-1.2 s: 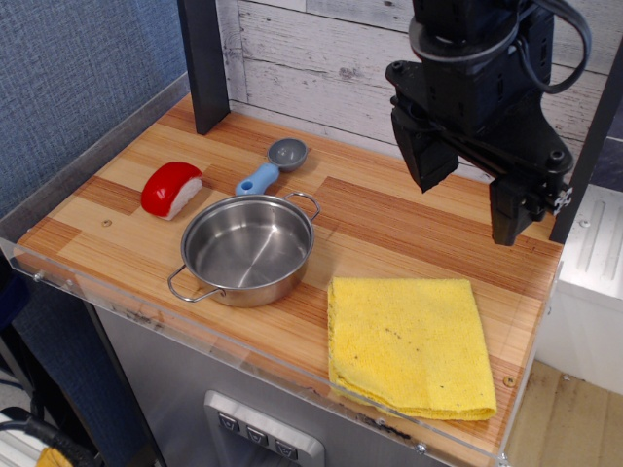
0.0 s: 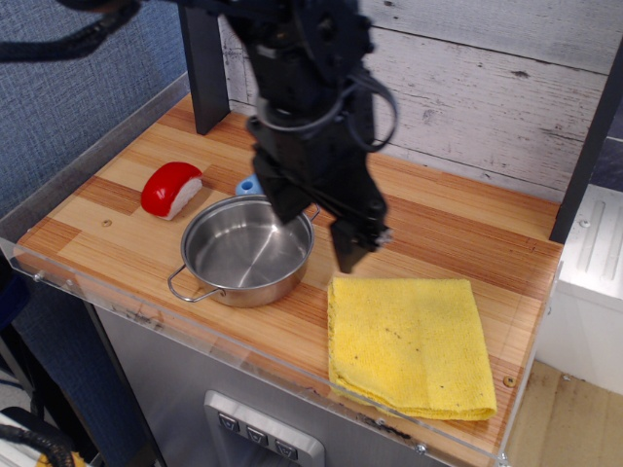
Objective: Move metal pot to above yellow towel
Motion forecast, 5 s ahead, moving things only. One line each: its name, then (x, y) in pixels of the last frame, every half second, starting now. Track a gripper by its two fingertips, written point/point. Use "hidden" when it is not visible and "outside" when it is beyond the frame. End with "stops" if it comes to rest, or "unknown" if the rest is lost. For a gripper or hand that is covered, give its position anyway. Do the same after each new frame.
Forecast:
metal pot: (247, 250) (247, 250) (247, 250) (248, 251) (250, 250) (246, 239) (271, 189) (373, 161) (426, 197) (429, 212) (430, 215)
black robot gripper: (285, 221)/(347, 270) (261, 244)/(318, 285) (261, 262)/(316, 301) (274, 280)/(314, 309) (285, 287)/(306, 303) (282, 268)/(294, 275) (314, 215)/(327, 222) (417, 183)/(430, 191) (465, 225)/(479, 233) (464, 245)/(479, 253) (455, 249)/(485, 268)

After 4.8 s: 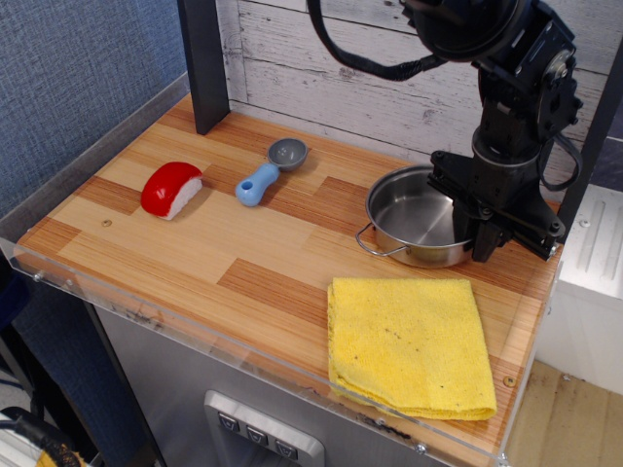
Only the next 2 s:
black robot gripper: (463, 251)/(480, 261) (445, 241)/(493, 273) (438, 196)/(504, 235) (414, 139)/(488, 179) (391, 114)/(469, 154)

